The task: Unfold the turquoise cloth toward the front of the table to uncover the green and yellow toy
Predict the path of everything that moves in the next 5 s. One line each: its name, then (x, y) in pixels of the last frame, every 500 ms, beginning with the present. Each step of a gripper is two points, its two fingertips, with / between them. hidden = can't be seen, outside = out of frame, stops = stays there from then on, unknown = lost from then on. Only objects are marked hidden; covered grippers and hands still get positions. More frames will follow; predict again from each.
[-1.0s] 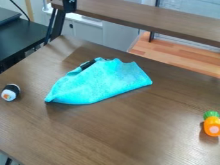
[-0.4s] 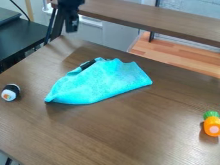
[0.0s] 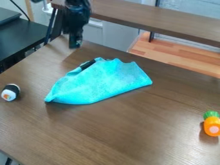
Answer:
turquoise cloth: (99, 82) (99, 82) (99, 82) (99, 82) (99, 82) (98, 82) (98, 81) (94, 78) (94, 80) (95, 84) (96, 87)
black robot gripper: (74, 48)/(66, 33) (79, 57)/(71, 43) (84, 64)/(76, 49) (86, 67)/(78, 51) (86, 69)/(79, 53) (83, 69)/(80, 62) (81, 70)/(79, 68) (78, 58)/(77, 55) (88, 62)/(87, 59) (90, 73)/(89, 70) (89, 83)/(88, 81)

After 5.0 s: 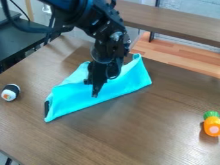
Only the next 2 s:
turquoise cloth: (96, 87) (102, 92) (104, 97) (103, 97) (103, 99)
black robot gripper: (89, 83)/(88, 81) (88, 105)/(87, 102) (92, 124)/(91, 121) (111, 126)/(109, 122) (118, 123)/(117, 120)

